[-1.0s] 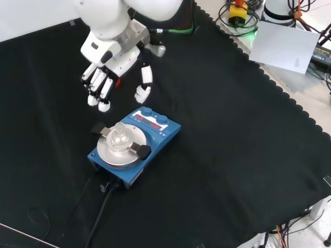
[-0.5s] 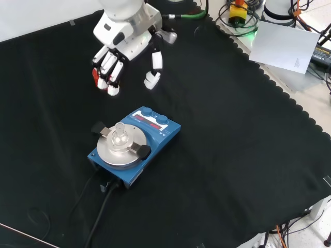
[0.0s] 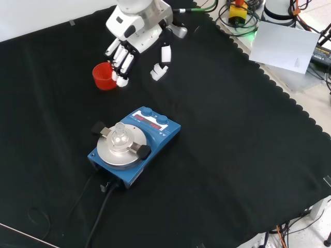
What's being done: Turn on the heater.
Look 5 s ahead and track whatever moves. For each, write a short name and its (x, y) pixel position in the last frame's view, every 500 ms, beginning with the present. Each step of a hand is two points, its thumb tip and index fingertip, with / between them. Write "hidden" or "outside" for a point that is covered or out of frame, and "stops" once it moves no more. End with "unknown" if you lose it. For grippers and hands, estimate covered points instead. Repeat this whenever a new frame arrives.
white five-fingered robot hand: (154, 78)/(123, 85) (164, 72)/(133, 80) (169, 69)/(140, 78) (173, 68)/(146, 82) (174, 69)/(152, 87) (176, 74)/(156, 95) (177, 79)/(159, 102) (178, 83)/(161, 109) (179, 86)/(162, 112) stops

